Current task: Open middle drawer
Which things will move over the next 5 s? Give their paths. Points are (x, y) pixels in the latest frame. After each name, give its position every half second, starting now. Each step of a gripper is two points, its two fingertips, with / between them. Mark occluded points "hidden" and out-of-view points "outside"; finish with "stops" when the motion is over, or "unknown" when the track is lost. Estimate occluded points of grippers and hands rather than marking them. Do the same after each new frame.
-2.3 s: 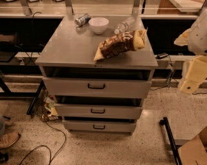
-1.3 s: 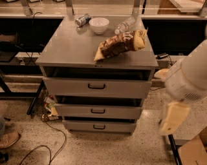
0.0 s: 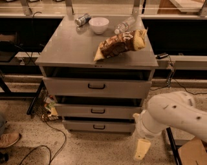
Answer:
grey drawer with black handle: (98, 107) (98, 107) (98, 107) (98, 107) (98, 107) (98, 107) (98, 107) (98, 108) (98, 112) (97, 114) (97, 115)
robot gripper: (134, 115)/(137, 159) (129, 116)/(130, 153) (126, 115)/(125, 149) (120, 110)/(121, 142) (117, 104)/(119, 135) (117, 102)/(118, 131) (117, 102)/(117, 128) (119, 104)/(117, 125) (122, 114)/(121, 127) (122, 118)/(121, 127) (121, 120)/(121, 128)

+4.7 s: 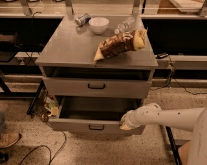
grey drawer with black handle: (97, 115) (97, 115) (97, 115) (97, 115) (97, 115) (97, 115) (97, 115) (97, 120) (96, 126) stops
robot gripper: (121, 120)/(121, 128) (121, 120)/(121, 128) (121, 120)/(121, 128) (121, 117)/(120, 131) (121, 109)/(120, 139) (122, 113)/(121, 140) (123, 120)/(121, 137) (124, 127)/(123, 140) (125, 139)/(124, 151) (125, 139)/(124, 151) (126, 136)/(124, 151)

